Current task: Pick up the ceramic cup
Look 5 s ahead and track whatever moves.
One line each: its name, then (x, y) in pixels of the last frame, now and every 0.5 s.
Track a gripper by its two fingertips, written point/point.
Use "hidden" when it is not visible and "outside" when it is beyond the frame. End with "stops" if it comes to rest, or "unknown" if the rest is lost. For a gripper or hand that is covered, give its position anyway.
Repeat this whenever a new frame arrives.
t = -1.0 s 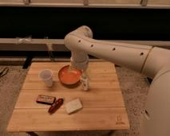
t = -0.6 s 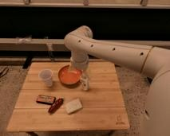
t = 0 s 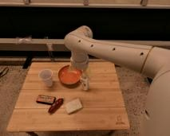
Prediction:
robot's right gripper: (90, 77)/(71, 71) (90, 77)/(71, 71) (90, 77)/(71, 71) (89, 77)/(71, 71) (82, 74)/(63, 70) (67, 70)/(47, 68) (60, 72)/(40, 72) (59, 75)/(40, 75) (58, 75)/(40, 75) (60, 77)/(43, 76) (56, 78)/(49, 78)

